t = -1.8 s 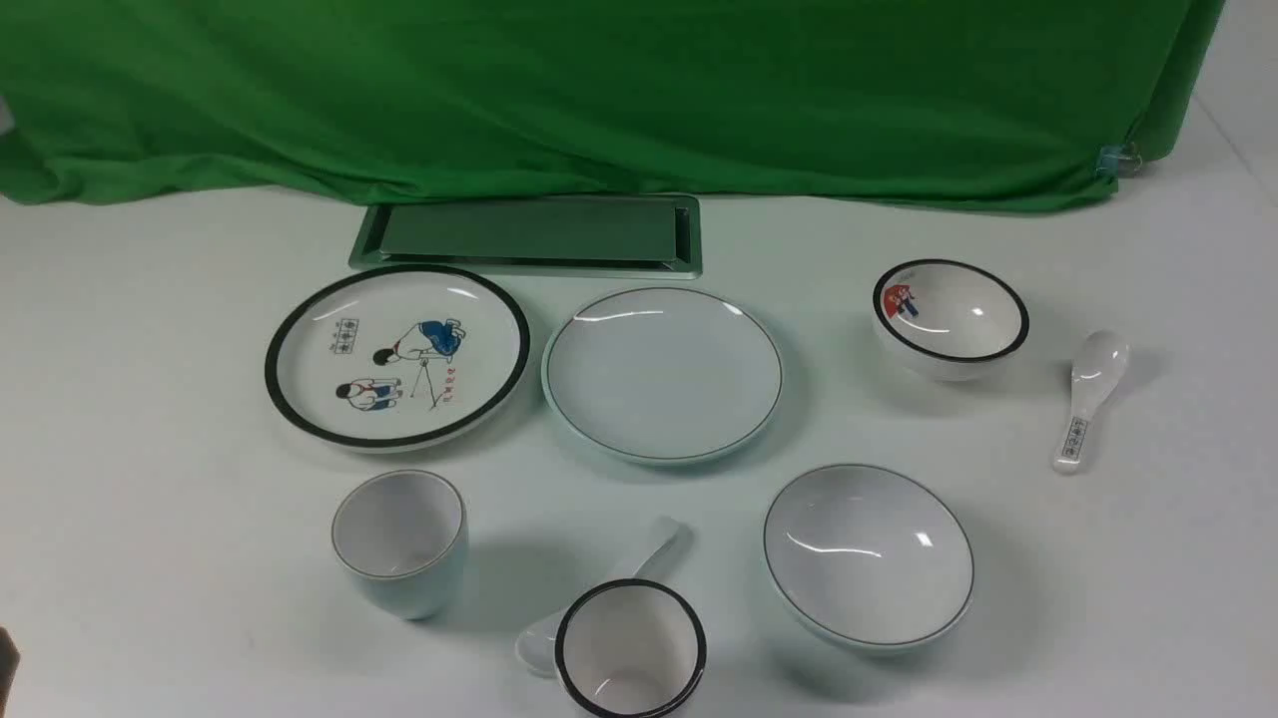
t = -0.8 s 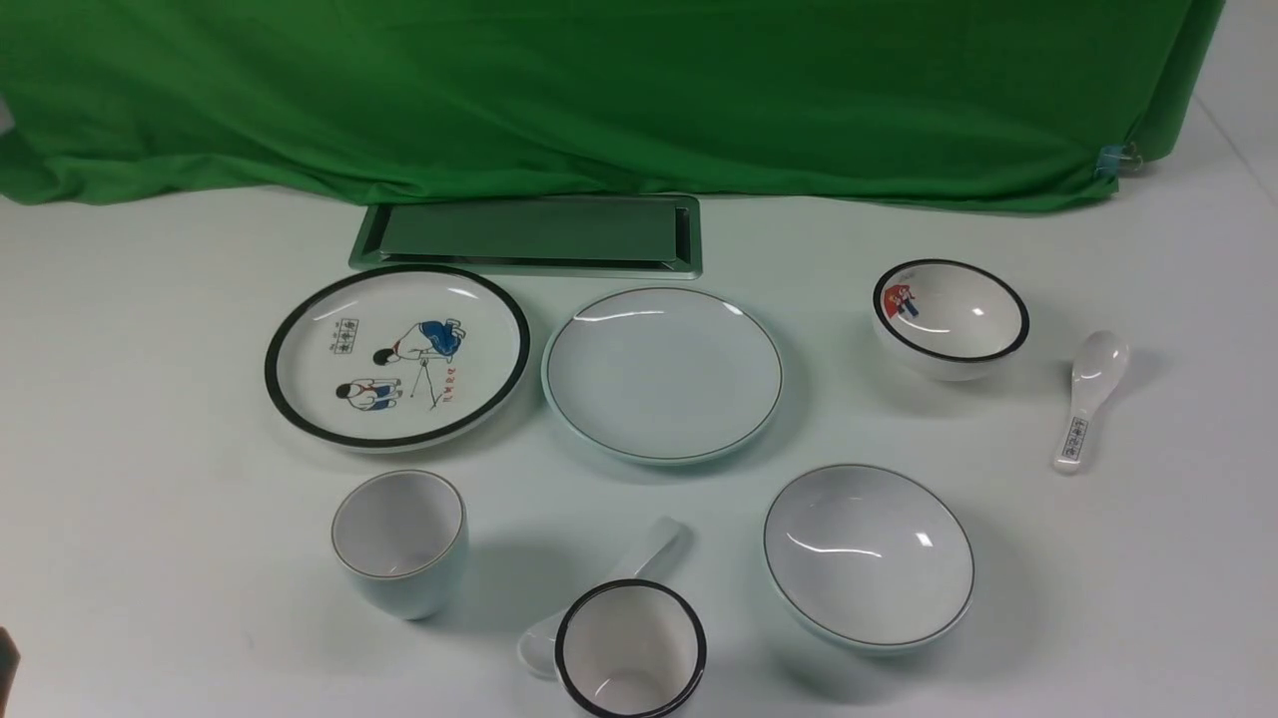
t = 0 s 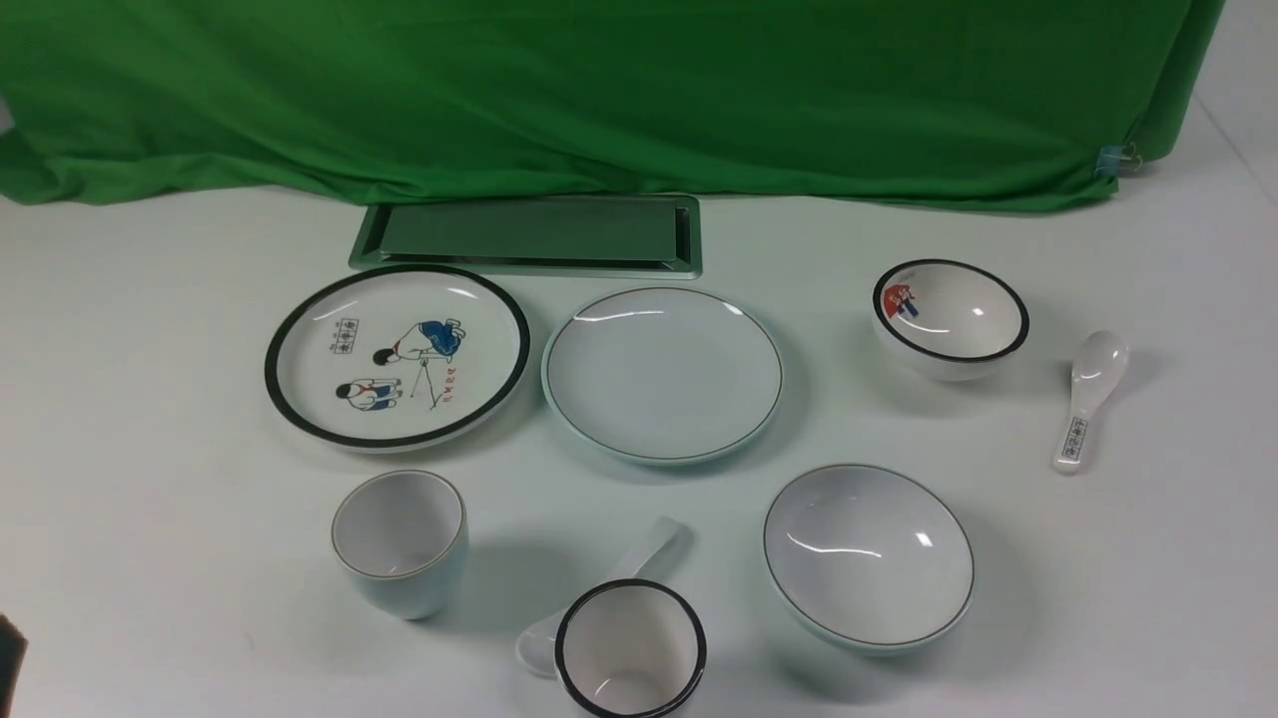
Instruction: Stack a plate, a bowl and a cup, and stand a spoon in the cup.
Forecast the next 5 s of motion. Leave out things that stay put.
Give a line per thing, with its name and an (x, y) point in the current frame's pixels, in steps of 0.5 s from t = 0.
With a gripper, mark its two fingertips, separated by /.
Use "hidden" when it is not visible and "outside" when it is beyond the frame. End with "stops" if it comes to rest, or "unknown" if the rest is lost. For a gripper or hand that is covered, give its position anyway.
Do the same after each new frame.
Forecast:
pale blue bowl: (869, 560) (869, 560) (869, 560) (869, 560) (854, 534) (780, 401) (711, 309) (664, 350) (653, 353) stops
pale blue cup: (399, 543) (399, 543) (399, 543) (399, 543) (399, 543) (399, 543) (399, 543) (399, 543) (399, 543) (399, 543) (505, 363)
robot's left gripper: outside outside outside (269, 471)/(270, 471) (367, 426)/(368, 427) (368, 404)/(369, 405) (378, 371)/(379, 372) (383, 352)/(384, 353) (319, 396)/(379, 424) (349, 506)/(424, 544) (459, 339)/(464, 341)
robot's right gripper: outside outside outside (1080, 464)/(1083, 460) (912, 546)/(977, 512) (922, 439)/(931, 435) (763, 288)/(771, 286) (723, 331)/(733, 329) (750, 303)/(799, 291) (924, 181)/(978, 143) (969, 161)/(1016, 125)

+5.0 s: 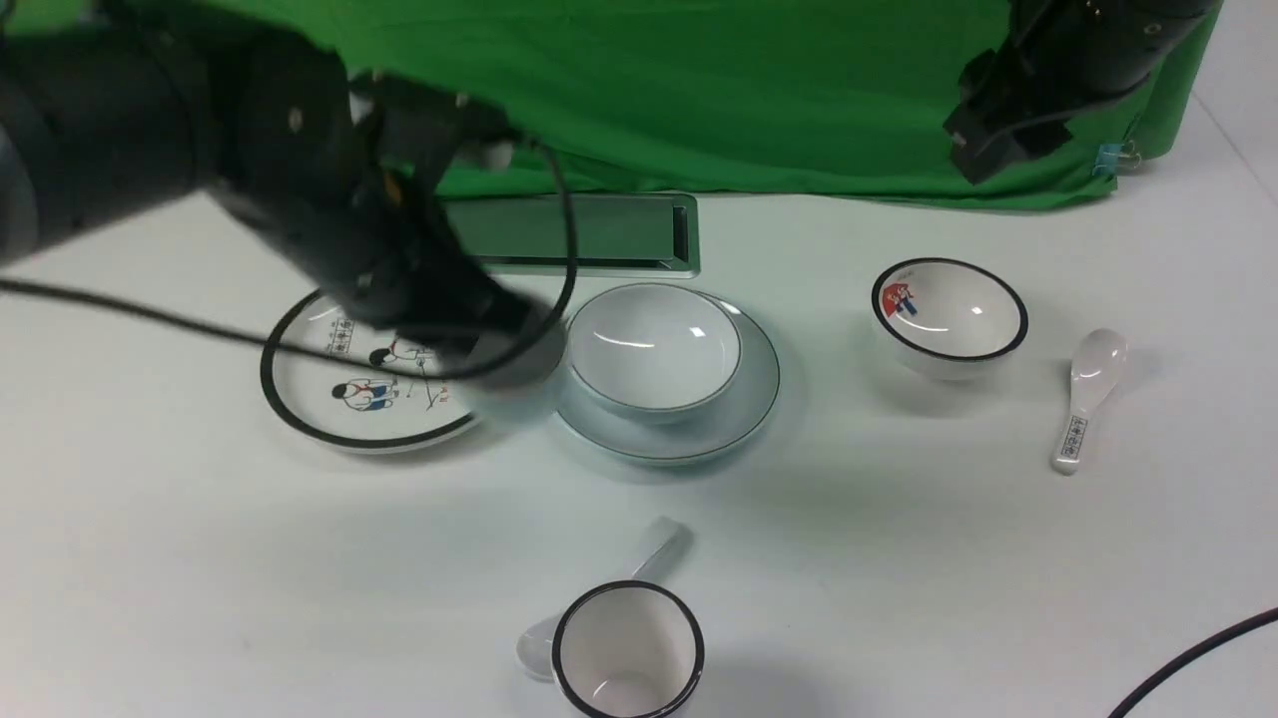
pale blue cup: (505, 363) (645, 297) (653, 317) (657, 329) stops
plain pale ceramic spoon: (599, 600) (599, 600) (599, 600) (599, 600) (599, 600) (620, 538) (673, 383) (720, 246) (708, 225) (675, 240) (669, 265)
robot's left gripper: (459, 339)/(464, 341) (610, 272)/(614, 273) (602, 244)/(646, 260) (461, 223)/(549, 257) (582, 480)/(652, 538) (616, 531)/(666, 569) (635, 492)/(648, 502) (779, 178)/(795, 187) (699, 109)/(714, 113) (672, 200)/(700, 207) (431, 65)/(507, 93)
robot's right gripper: (969, 161)/(1016, 125) (1057, 59)/(1104, 23) (1064, 52)/(1111, 16) (1079, 35)/outside (1083, 33)/outside (1083, 33)/outside (1083, 33)/outside (1083, 33)/outside (1070, 47)/(1118, 11) (1044, 91)/(1088, 56) outside

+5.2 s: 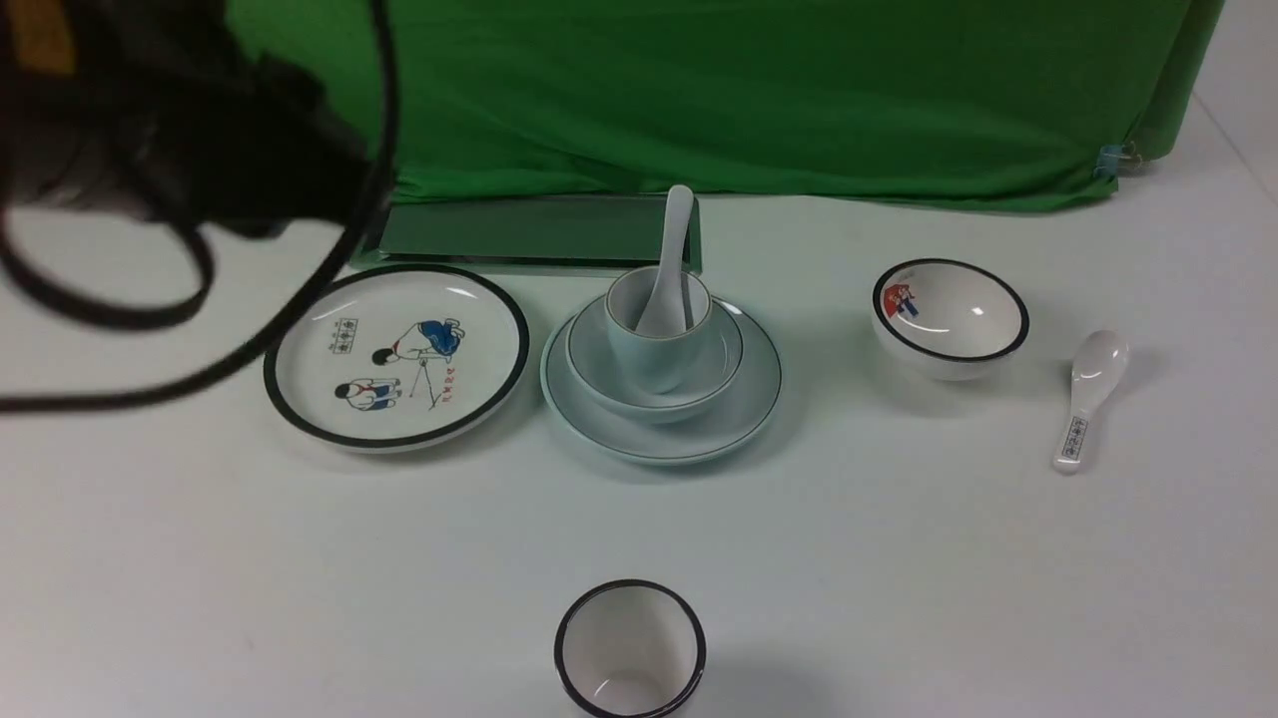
robot's left gripper: (309, 144)/(341, 156) outside outside outside outside outside outside outside outside outside outside

